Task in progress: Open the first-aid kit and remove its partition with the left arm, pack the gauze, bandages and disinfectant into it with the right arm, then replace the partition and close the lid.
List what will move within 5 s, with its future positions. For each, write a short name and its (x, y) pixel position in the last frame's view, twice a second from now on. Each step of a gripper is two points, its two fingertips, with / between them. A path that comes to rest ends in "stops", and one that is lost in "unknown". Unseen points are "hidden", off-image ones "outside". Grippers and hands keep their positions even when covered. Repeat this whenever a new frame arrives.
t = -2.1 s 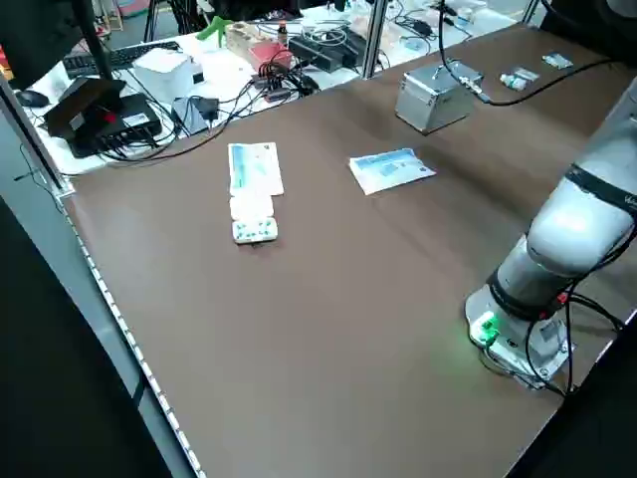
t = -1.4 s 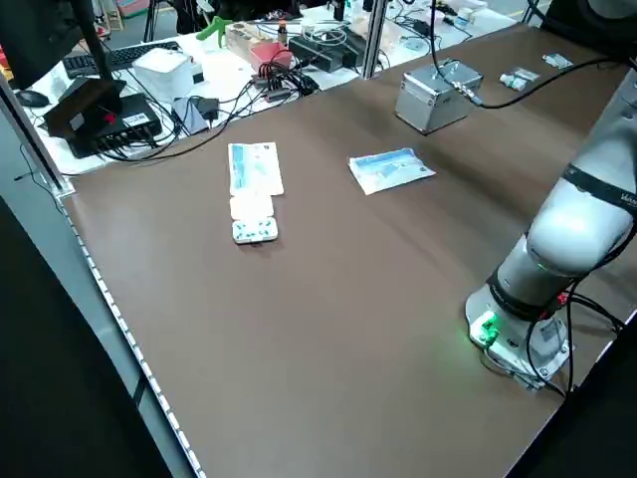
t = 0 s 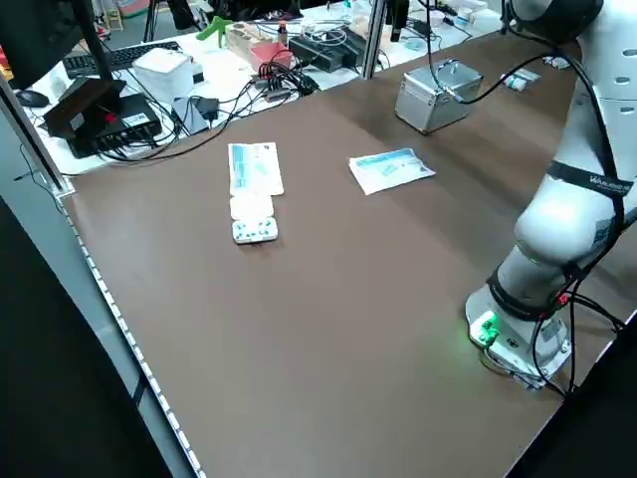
left gripper: (394, 41)/(430, 42) (423, 48)/(457, 56) (439, 56)/(472, 67) (438, 63)/(466, 74) (438, 66)/(462, 76) (438, 67)/(457, 76) (438, 68)/(453, 75) (439, 66)/(450, 72) (440, 65)/(446, 69) (443, 62)/(449, 66) (450, 59)/(456, 63)

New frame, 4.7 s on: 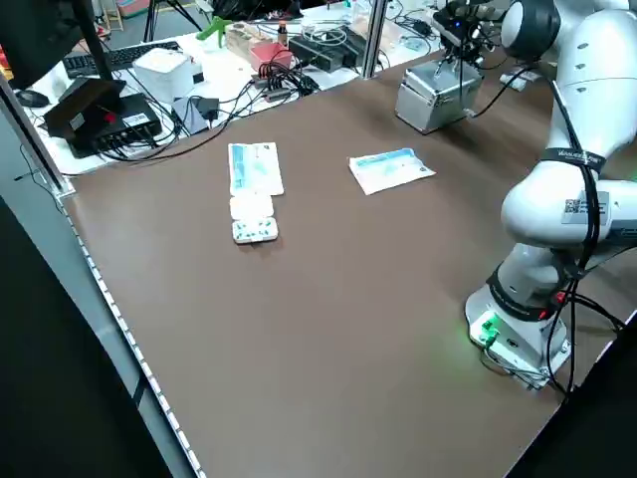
left gripper: (444, 61)/(450, 65) (453, 58)/(459, 62) (462, 58)/(468, 62) (469, 61)/(475, 64) (476, 64)/(482, 67) (482, 70)/(490, 75) (488, 77)/(499, 85) (494, 84)/(508, 96) (492, 84)/(511, 100) (491, 73)/(514, 89) (493, 53)/(518, 61)
right gripper: outside outside outside outside (453, 42)/(466, 48) (449, 49)/(463, 54) (444, 58)/(458, 63) (439, 67)/(454, 71) stops

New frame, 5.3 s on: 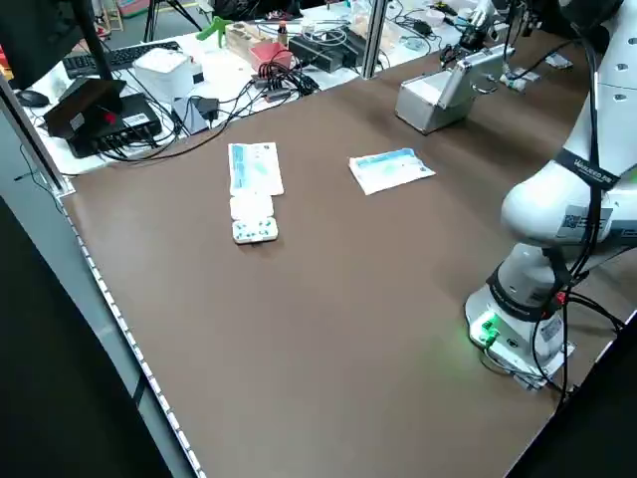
left gripper: (494, 40)/(521, 42) (483, 34)/(510, 38) (473, 28)/(500, 34) (461, 31)/(487, 37) (446, 50)/(470, 56) (431, 70)/(453, 74) (424, 79)/(445, 83) (422, 81)/(442, 87) (419, 84)/(439, 90) (422, 87)/(440, 91) (426, 89)/(442, 91)
right gripper: (442, 66)/(457, 70) (441, 51)/(456, 53) (440, 36)/(455, 37) (447, 32)/(462, 33) (472, 49)/(488, 53) (497, 67)/(513, 73) (506, 74)/(521, 81) (506, 77)/(519, 83) (507, 79)/(518, 85) (507, 75)/(517, 81) (507, 70)/(516, 75)

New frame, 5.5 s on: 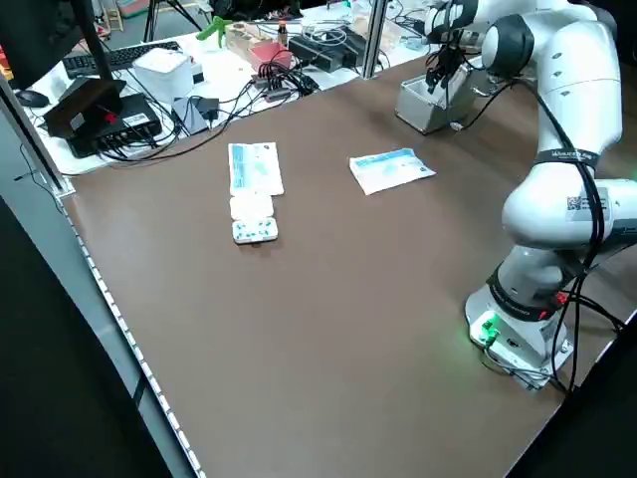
white partition tray: (436, 89) (436, 89) (436, 89) (436, 89) (437, 86) (438, 81) (425, 64) (404, 41) (386, 59) (368, 87) (350, 115)
left gripper: (429, 91)/(444, 91) (432, 92)/(444, 90) (434, 93)/(443, 90) (436, 93)/(442, 91) (437, 90)/(441, 88) (439, 83)/(443, 81) (424, 66)/(428, 64) (402, 43)/(406, 41) (382, 61)/(386, 59) (364, 89)/(368, 87) (345, 117)/(349, 116)
right gripper: (507, 65)/(515, 70) (504, 55)/(512, 60) (502, 51)/(510, 56) (501, 49)/(509, 54) (500, 48)/(508, 53) (499, 48)/(507, 53) (490, 48)/(498, 53) (478, 49)/(486, 54) (462, 60)/(472, 65) (446, 73)/(456, 78) (429, 87)/(441, 92)

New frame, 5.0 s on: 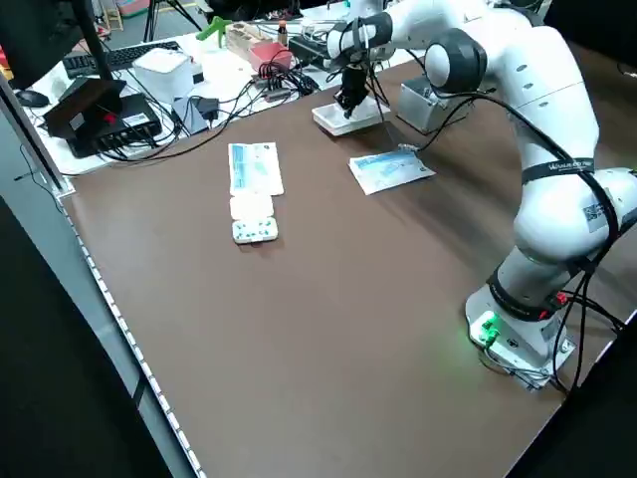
small white gauze packet: hidden hidden hidden (526, 74) (526, 74) (526, 75) (527, 75) (527, 75) (510, 71) (477, 64) (448, 59)
left gripper: (345, 117)/(349, 116) (341, 93)/(352, 92) (337, 69)/(355, 69) outside outside outside outside outside outside outside outside
right gripper: (429, 87)/(441, 92) (451, 67)/(464, 72) (473, 47)/(487, 52) (504, 51)/(519, 54) (521, 60)/(535, 62) (523, 73)/(535, 73) (524, 74)/(533, 73) (525, 74)/(532, 73) (509, 71)/(515, 70) (477, 65)/(483, 64) (448, 60)/(455, 61)

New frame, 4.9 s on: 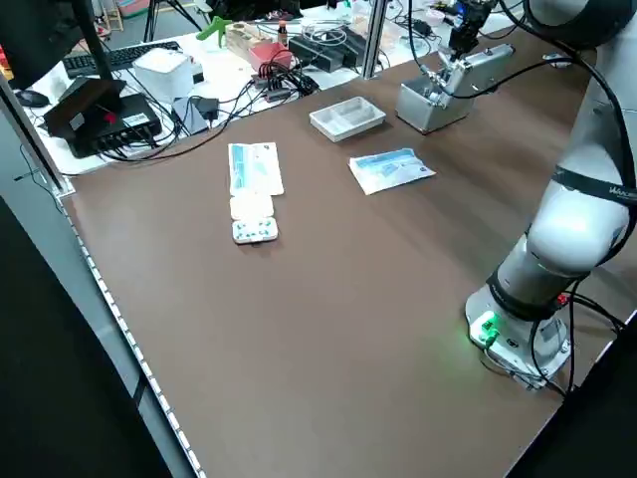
small white gauze packet: (449, 58) (444, 66) (440, 75) hidden hidden hidden hidden hidden hidden hidden hidden
right gripper: (449, 59)/(456, 60) (444, 65)/(451, 67) (438, 70)/(447, 74) (455, 56)/(465, 60) (474, 39)/(486, 44) outside outside outside outside outside outside

